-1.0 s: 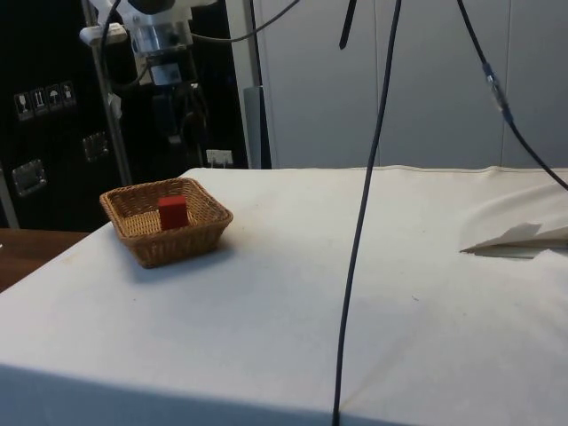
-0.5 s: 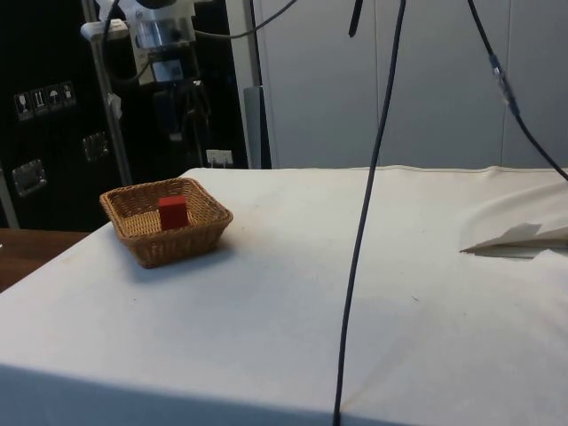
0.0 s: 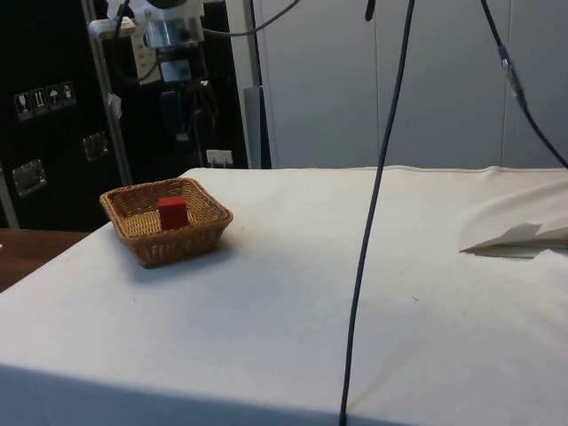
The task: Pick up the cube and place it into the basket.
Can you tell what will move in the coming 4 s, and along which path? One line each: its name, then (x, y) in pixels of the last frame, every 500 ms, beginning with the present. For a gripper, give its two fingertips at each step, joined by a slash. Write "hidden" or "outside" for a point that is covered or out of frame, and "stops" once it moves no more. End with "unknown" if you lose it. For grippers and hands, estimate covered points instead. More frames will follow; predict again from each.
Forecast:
robot gripper: (183, 140)/(203, 132) (192, 142)/(212, 134) (207, 150)/(225, 139) (225, 150)/(243, 139) (242, 151)/(262, 139) (266, 149)/(282, 137) (290, 147)/(303, 134) (312, 143)/(324, 129) (323, 131)/(334, 118)

